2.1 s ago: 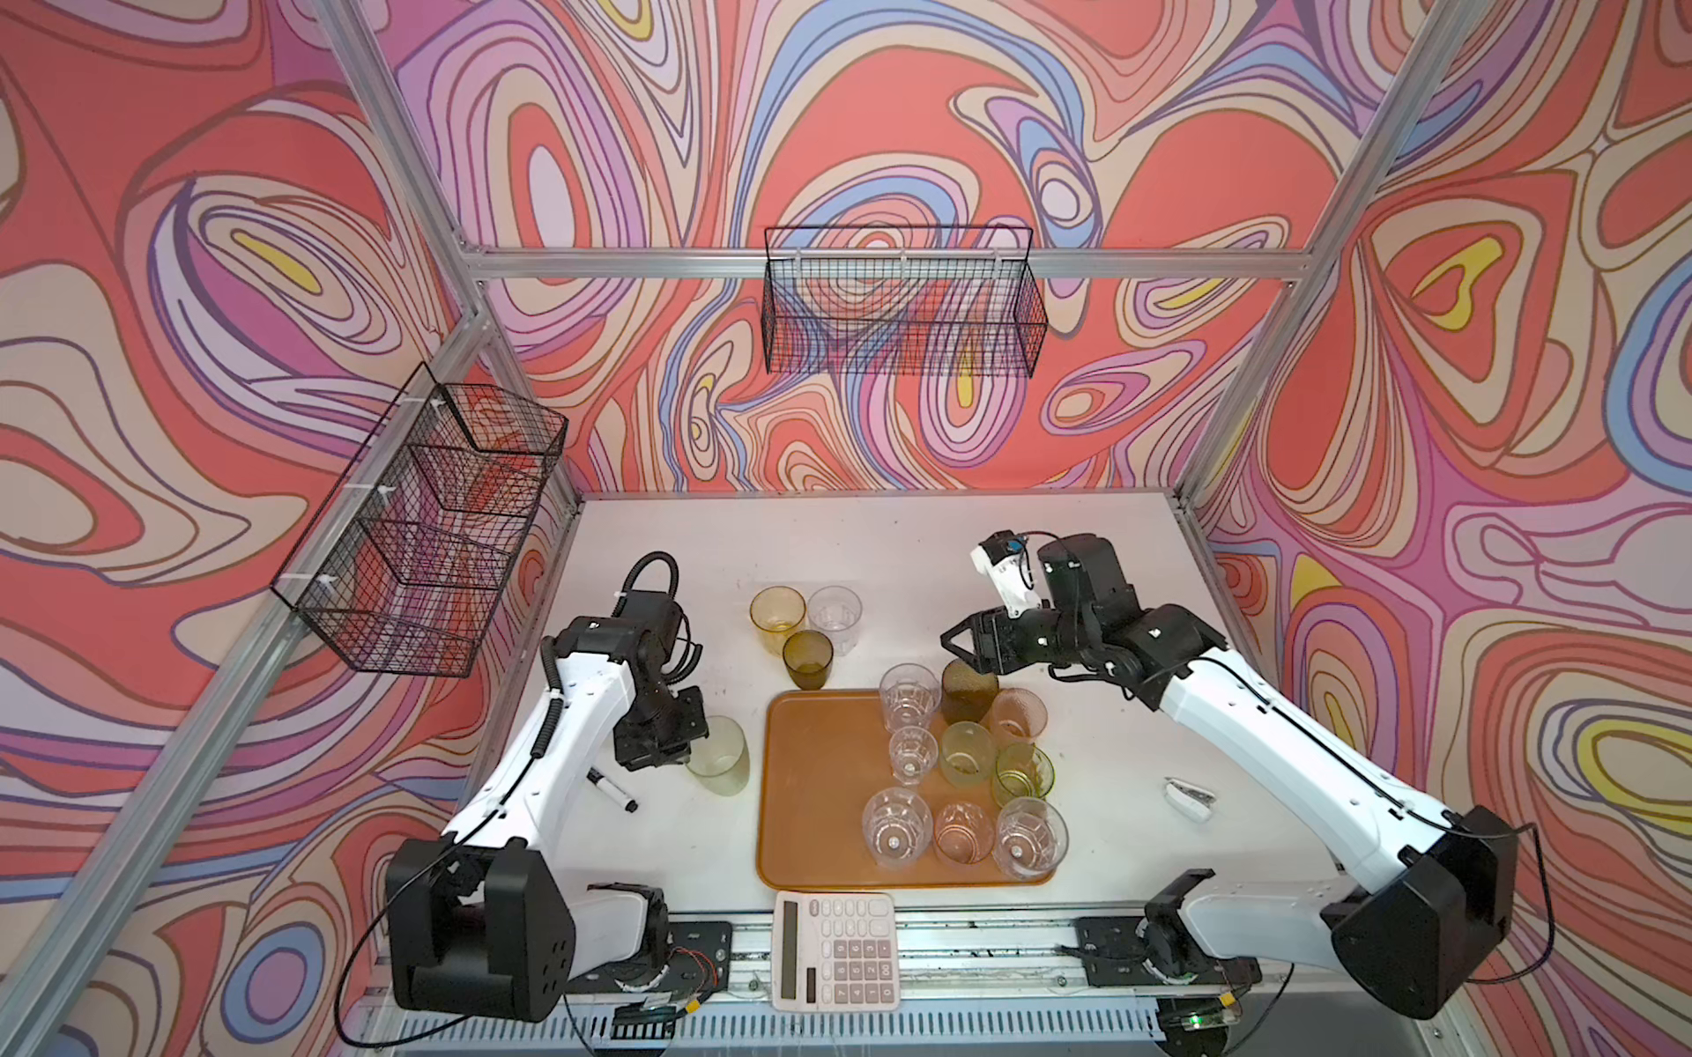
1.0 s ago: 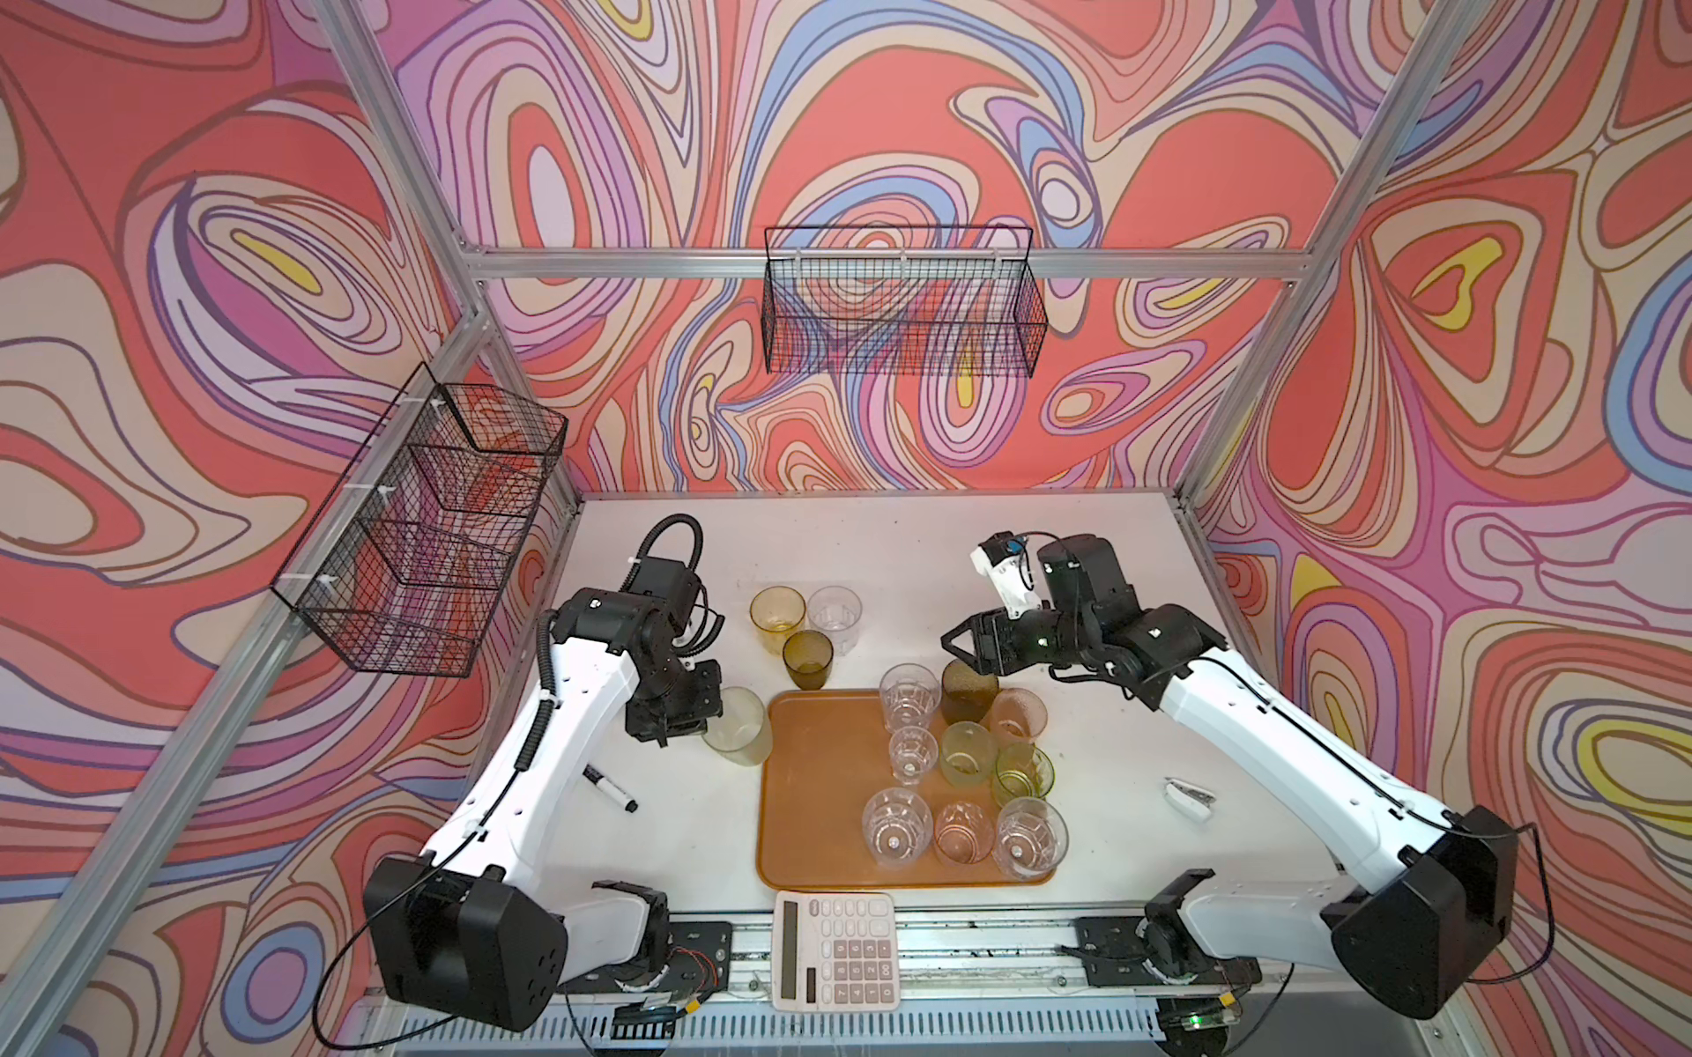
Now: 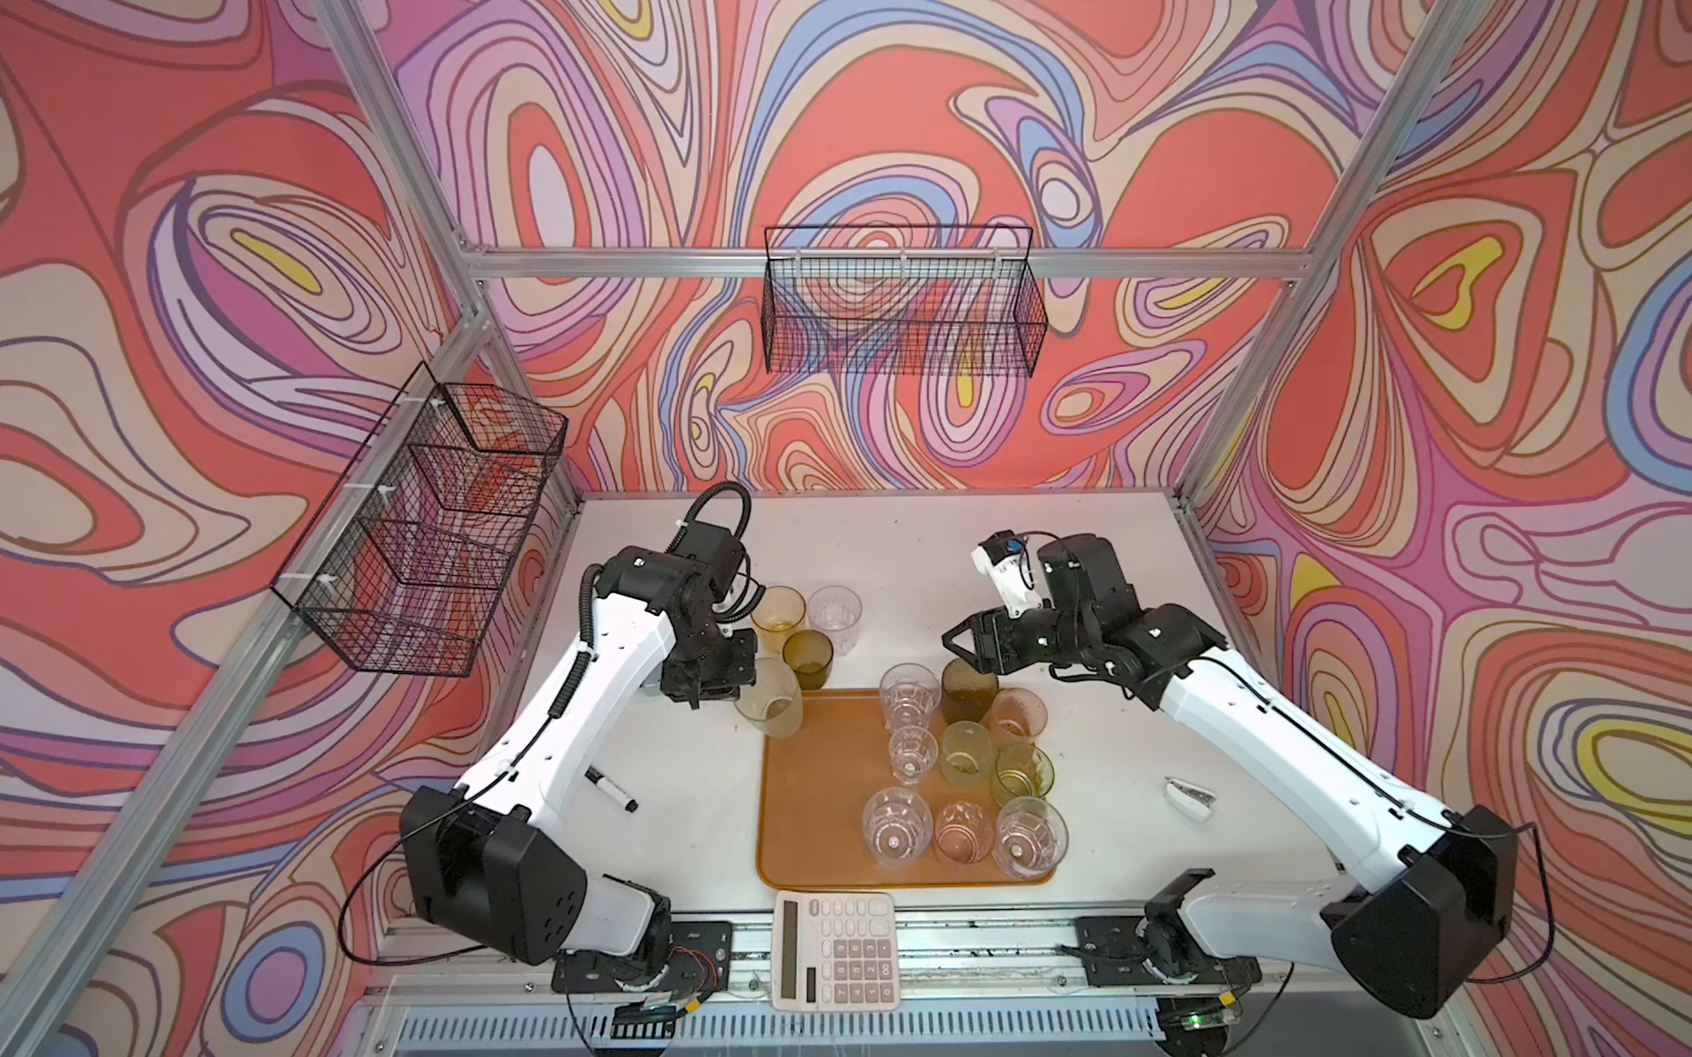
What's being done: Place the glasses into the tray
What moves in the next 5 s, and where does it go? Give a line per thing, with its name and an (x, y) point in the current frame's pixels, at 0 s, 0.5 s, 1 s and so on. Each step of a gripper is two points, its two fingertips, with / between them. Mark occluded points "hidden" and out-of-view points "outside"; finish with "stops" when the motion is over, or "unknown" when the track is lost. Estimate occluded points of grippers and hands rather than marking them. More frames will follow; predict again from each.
pale green frosted glass: (769, 698) (799, 692) (817, 690) (836, 687) stops
robot's left gripper: (736, 695)/(738, 695) (764, 689)/(766, 688) (788, 683)/(790, 683) (807, 676)/(809, 676) (813, 680)/(815, 680) (819, 676)/(822, 676) (819, 677)/(821, 678) (810, 674)/(830, 677) (806, 649)/(832, 652) (776, 645)/(800, 645) (776, 651)/(794, 650)

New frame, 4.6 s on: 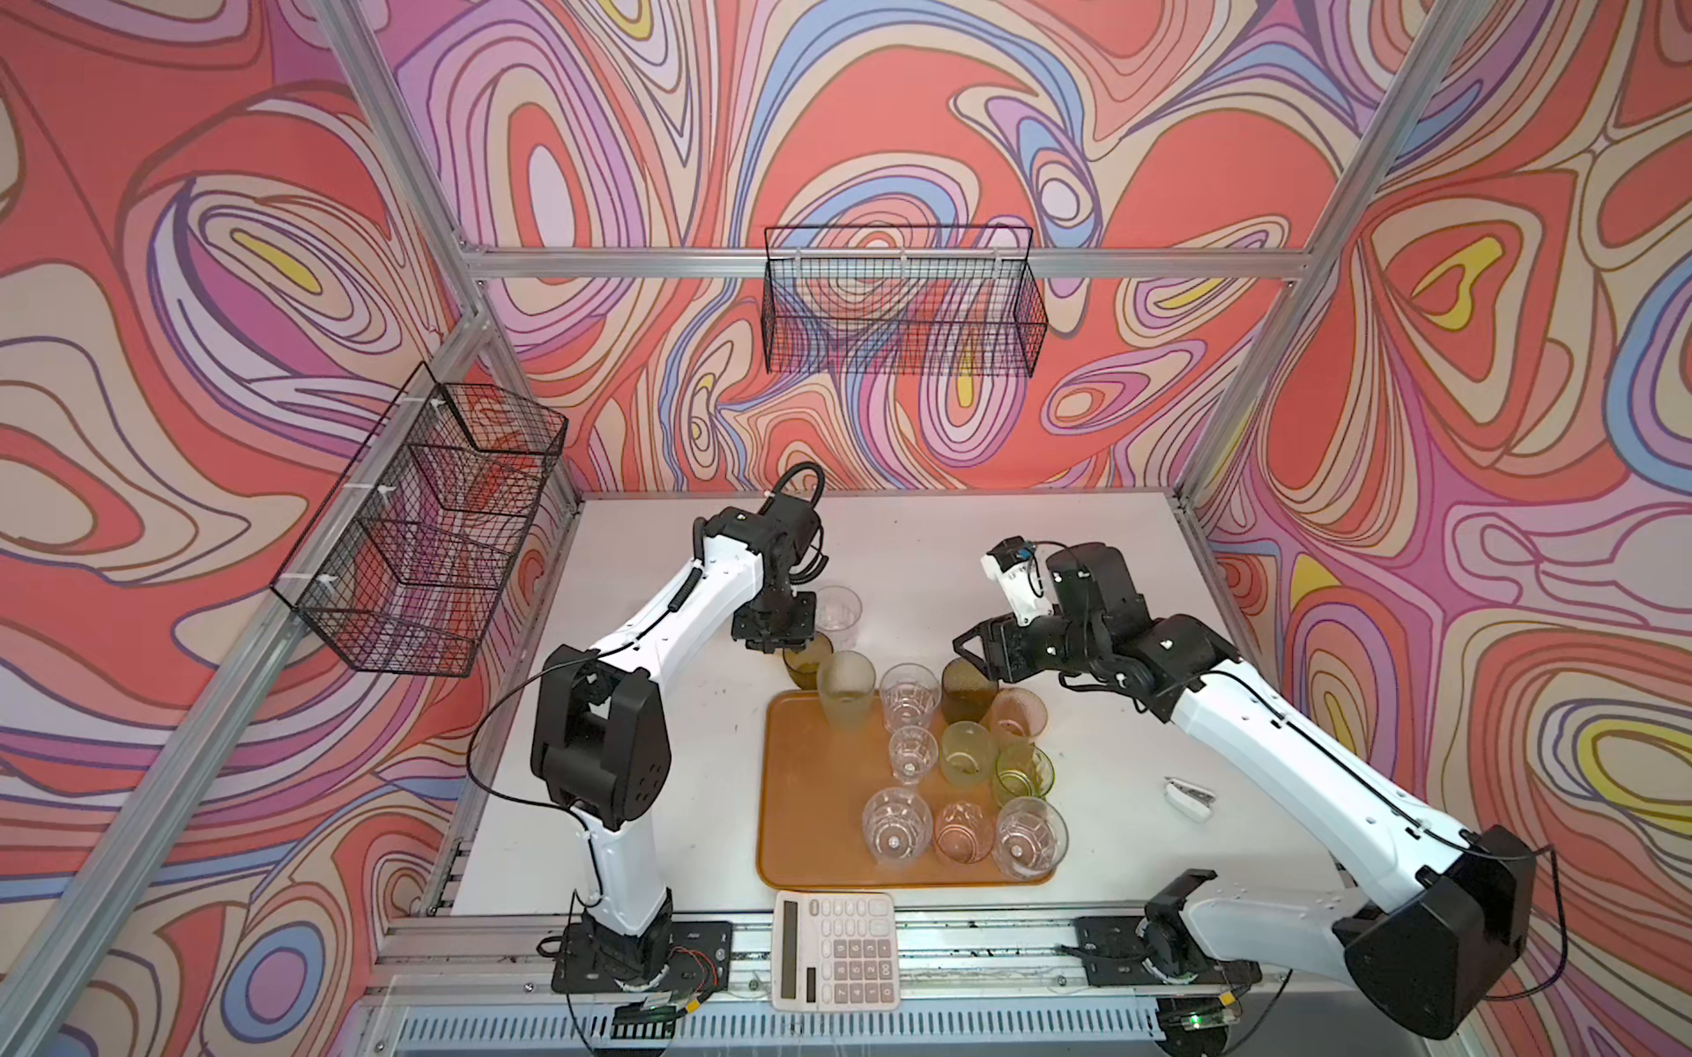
dark olive glass: (806, 658) (806, 658) (806, 658) (806, 658) (806, 658) (803, 658) (798, 655) (786, 669) (779, 697) (791, 731) (807, 752)
robot's left gripper: (775, 650)/(798, 649) (777, 648)/(794, 647) (779, 652)/(792, 652) (783, 660)/(790, 660) (783, 661)/(788, 661) (780, 660)/(784, 660) (773, 658)/(777, 658) (756, 668)/(760, 667) (747, 697)/(751, 697) (764, 730)/(767, 730) (780, 750)/(784, 750)

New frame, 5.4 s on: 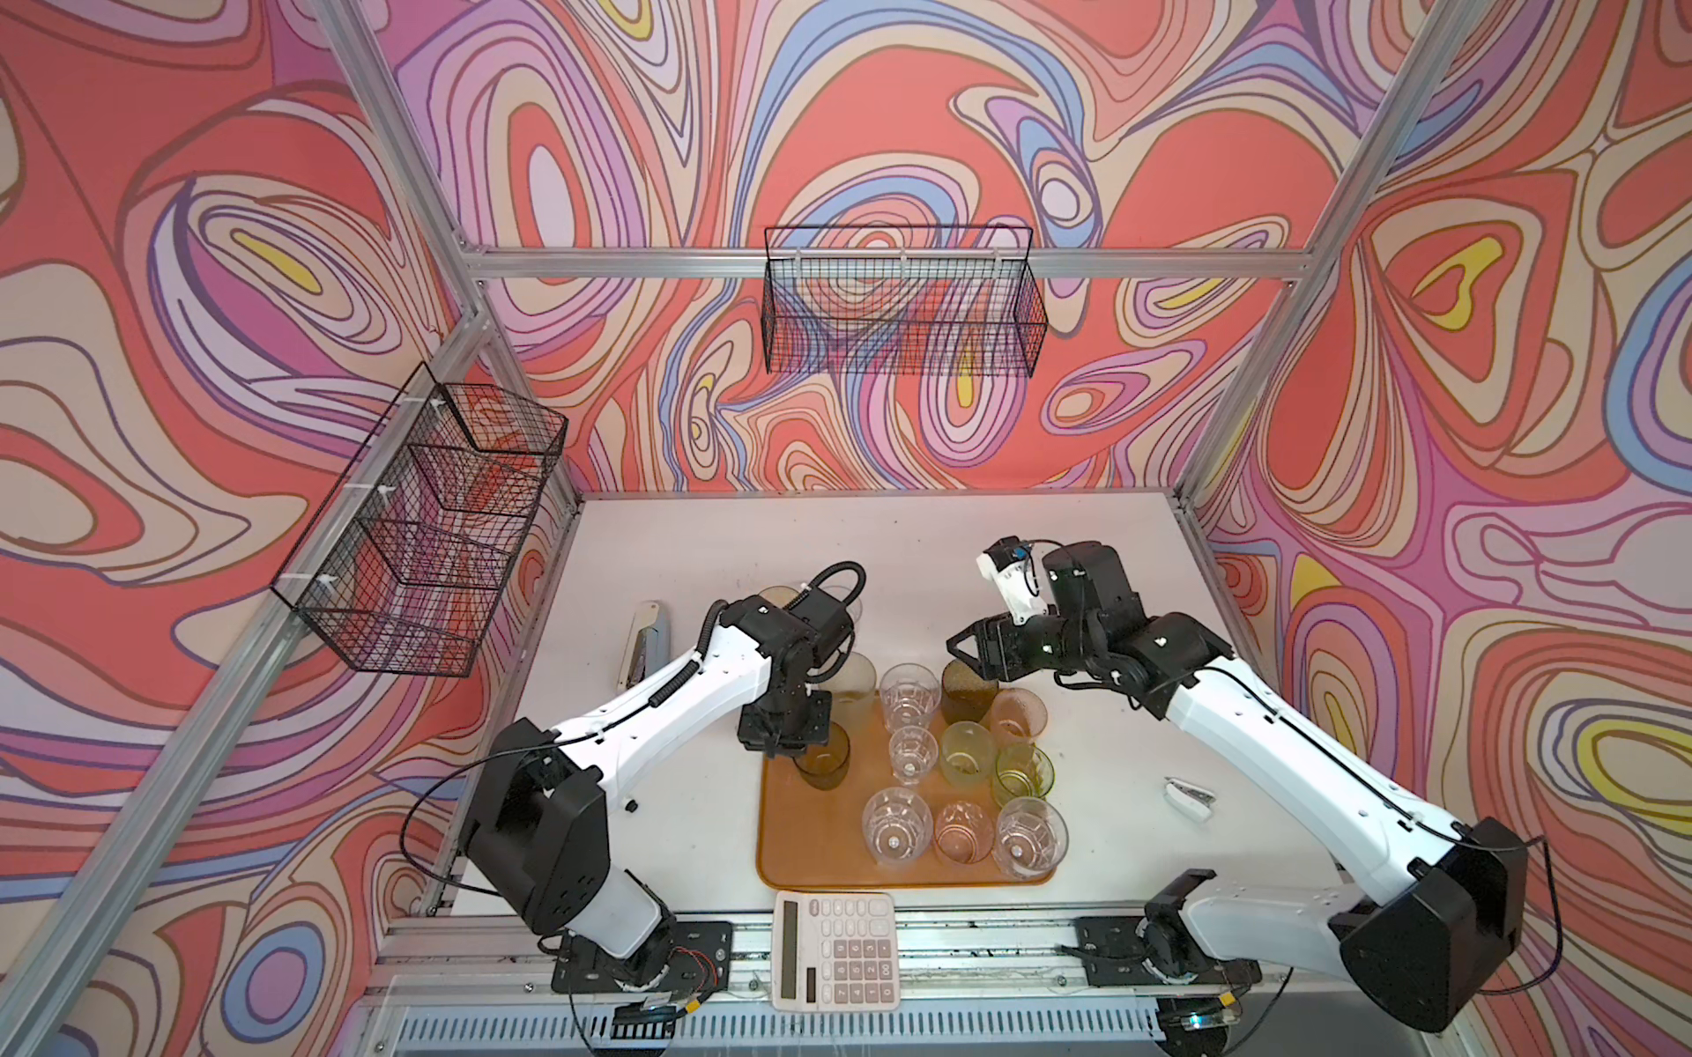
robot's left gripper: (794, 753)/(798, 753) (815, 755)/(819, 755) (827, 751)/(832, 751) (825, 750)/(829, 751) (826, 752)/(832, 753) (827, 750)/(836, 751) (830, 719)/(844, 722) (816, 682)/(834, 687) (776, 642)/(797, 645) (739, 620)/(765, 620) (744, 619)/(766, 616)

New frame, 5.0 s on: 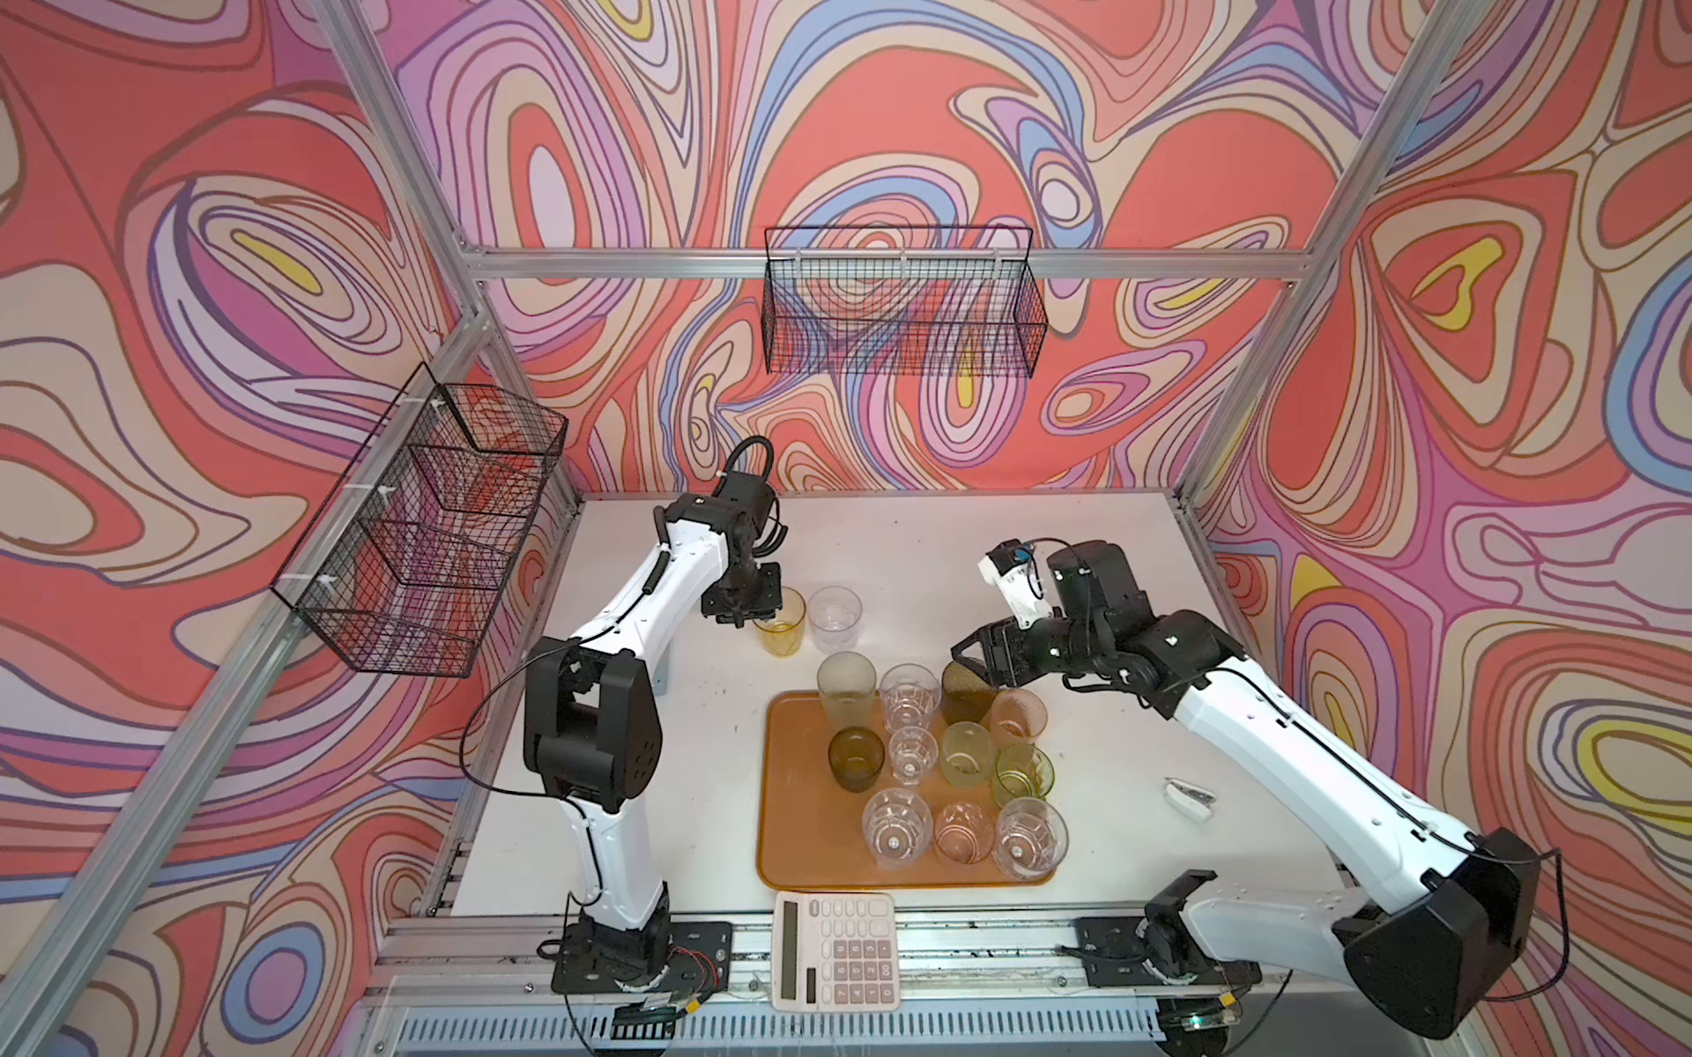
yellow glass: (777, 618) (777, 618) (777, 619) (776, 619) (775, 620) (774, 620) (770, 616) (759, 618) (750, 633) (765, 673) (765, 699)
robot's left gripper: (744, 619)/(766, 616) (743, 611)/(762, 607) (748, 613)/(763, 610) (751, 614)/(759, 612) (751, 613)/(754, 613) (747, 614)/(750, 614) (741, 609)/(743, 609) (727, 611)/(729, 611) (715, 628)/(718, 628) (731, 667)/(734, 667) (732, 691)/(734, 691)

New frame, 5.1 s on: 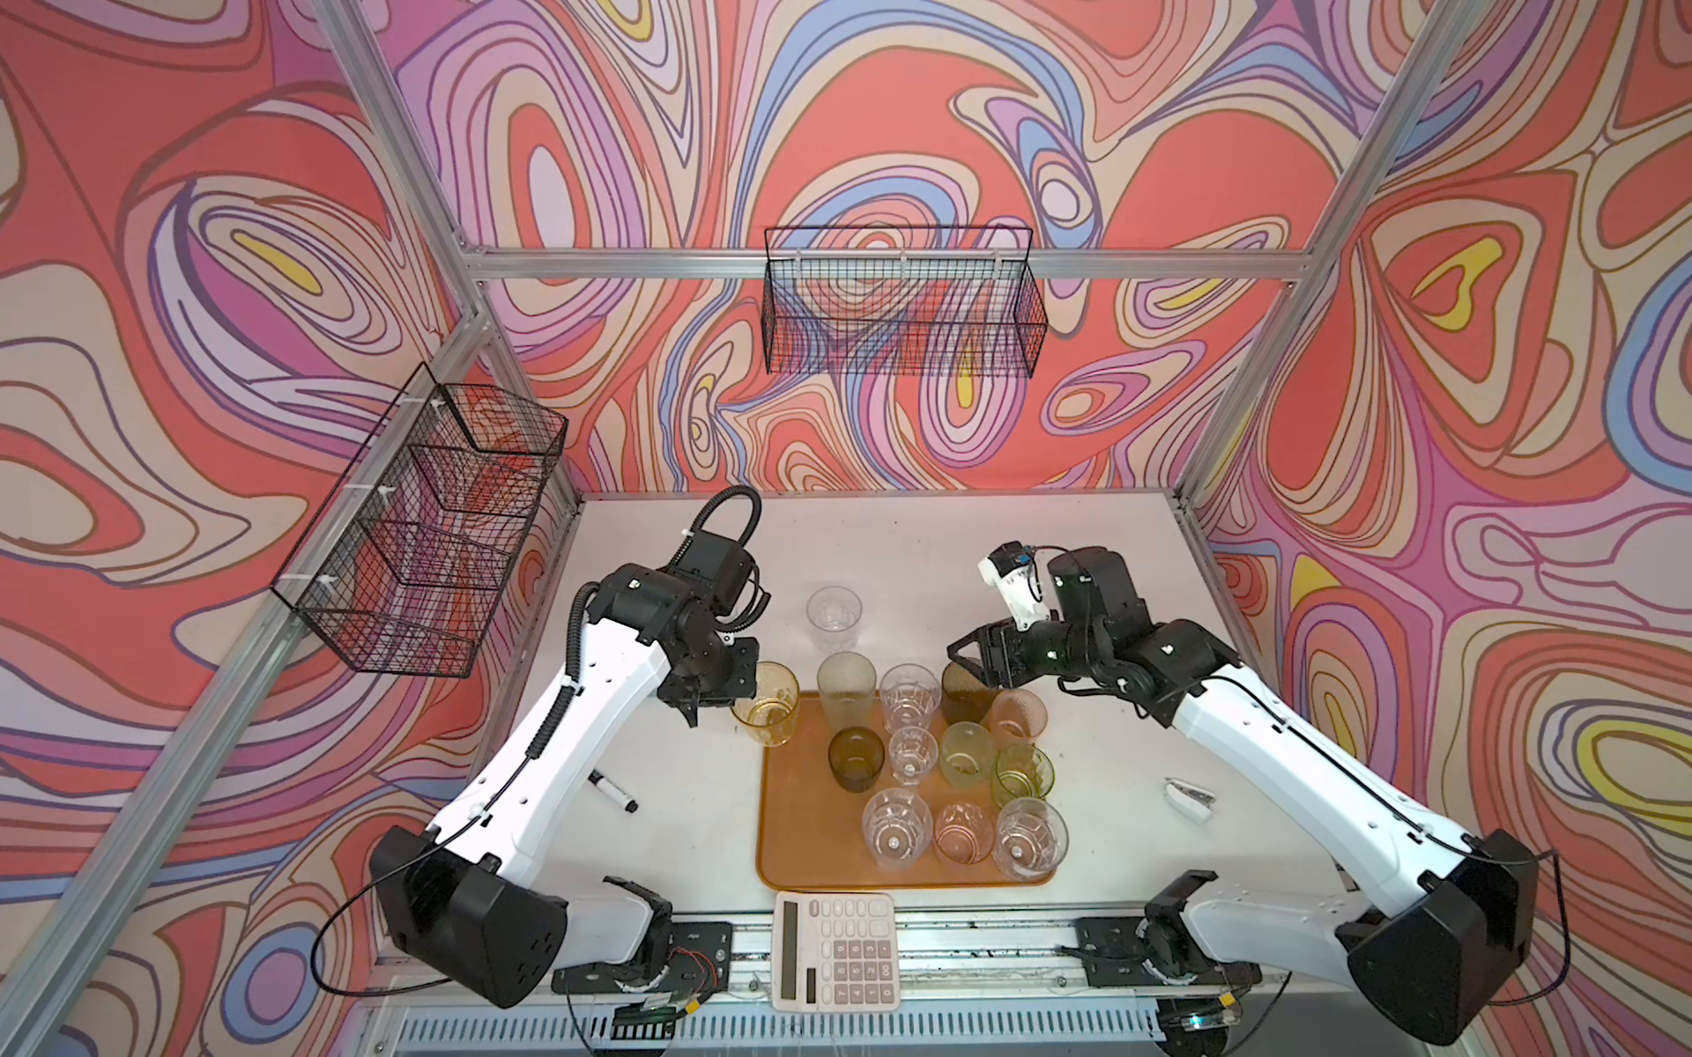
yellow glass: (764, 703) (767, 721) (773, 755) (796, 785) (809, 798) (817, 806) (822, 814) (825, 824) stops
robot's left gripper: (731, 695)/(733, 695) (733, 713)/(736, 713) (739, 747)/(741, 748) (762, 780)/(765, 780) (776, 795)/(779, 795) (784, 803)/(787, 803) (789, 811)/(791, 811) (793, 818)/(796, 818) (794, 821)/(796, 822) (791, 822)/(800, 823) (799, 801)/(817, 803)

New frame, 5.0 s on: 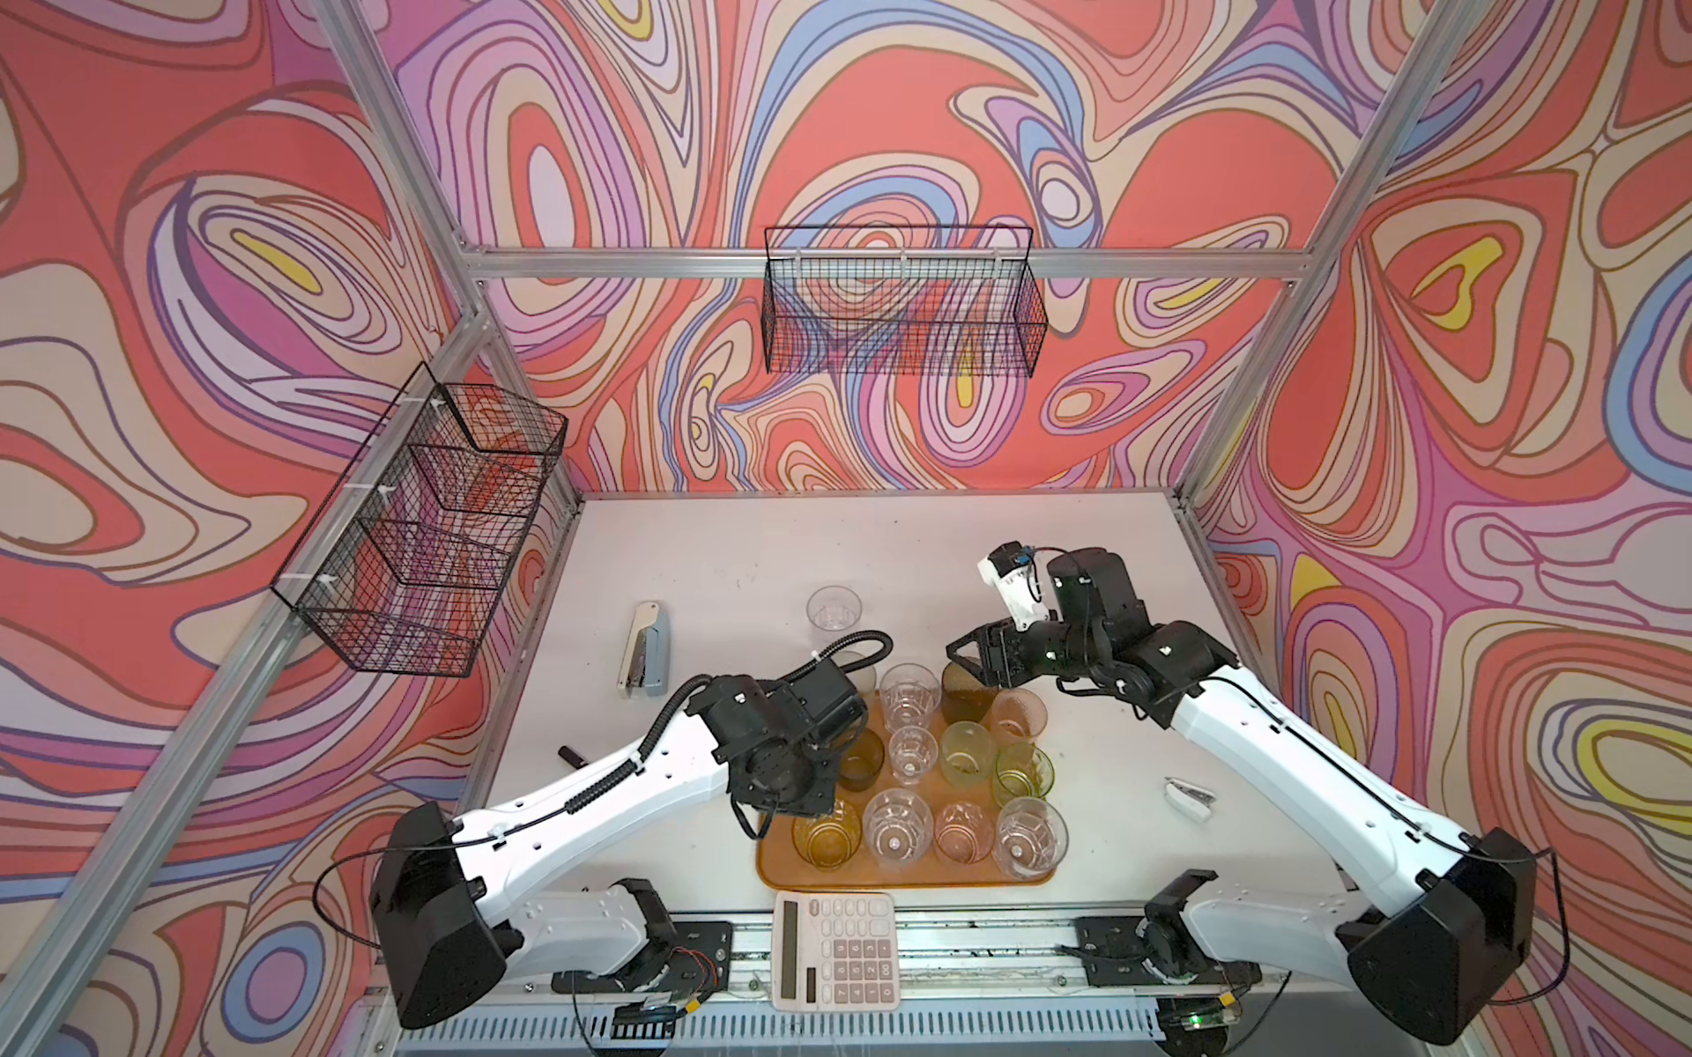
robot's left gripper: (799, 798)/(817, 800) (801, 742)/(821, 747) (791, 678)/(813, 682) (787, 625)/(810, 627) (796, 611)/(820, 612) (801, 603)/(824, 605) (802, 602)/(823, 602) (802, 610)/(818, 610) stops

